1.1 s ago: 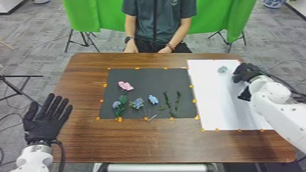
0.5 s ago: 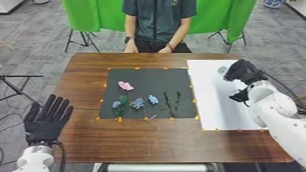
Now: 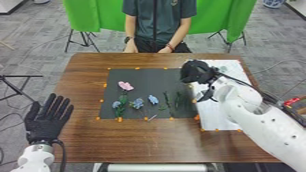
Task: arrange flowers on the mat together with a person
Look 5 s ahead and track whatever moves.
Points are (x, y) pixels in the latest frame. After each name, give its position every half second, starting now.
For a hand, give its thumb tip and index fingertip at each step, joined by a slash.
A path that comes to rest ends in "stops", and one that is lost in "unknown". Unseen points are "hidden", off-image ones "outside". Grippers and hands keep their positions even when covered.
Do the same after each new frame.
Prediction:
dark blue-green flower head: (184, 80) (171, 92) (169, 94) stops
left robot hand: (36, 102)/(53, 94) (36, 104)/(53, 96) (36, 103)/(54, 96) (36, 103)/(55, 96) (37, 102)/(55, 95) (39, 101)/(55, 94) (40, 102)/(55, 95) (39, 103)/(55, 96) (36, 100)/(54, 92) (32, 98)/(50, 90) (28, 98)/(47, 89)
right robot hand: (185, 82)/(181, 78) (173, 92)/(169, 89) (171, 96)/(166, 92) (172, 96)/(166, 89) (172, 96)/(168, 89) (172, 97)/(171, 90) (173, 94)/(173, 88) (174, 90)/(175, 85) (185, 82)/(182, 75) (198, 77)/(197, 70) (211, 74)/(214, 66)
human hand on the left: (137, 53)/(132, 56) (137, 53)/(132, 56) (137, 53)/(132, 56) (137, 53)/(132, 56) (137, 53)/(132, 56) (137, 53)/(132, 56) (137, 53)/(132, 56) (137, 53)/(132, 56) (137, 53)/(132, 56) (160, 56)/(159, 58) (189, 61)/(191, 61)

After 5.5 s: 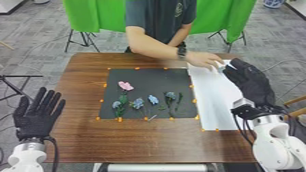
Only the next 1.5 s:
pale teal flower head: (221, 69) (196, 96) (188, 102) (186, 102)
right robot hand: (223, 71)/(231, 62) (217, 73)/(225, 63) (216, 74)/(223, 64) (216, 75)/(223, 64)
human hand on the left: (218, 65)/(224, 64) (198, 93)/(201, 96) (155, 70)/(152, 74) (126, 49)/(118, 53)

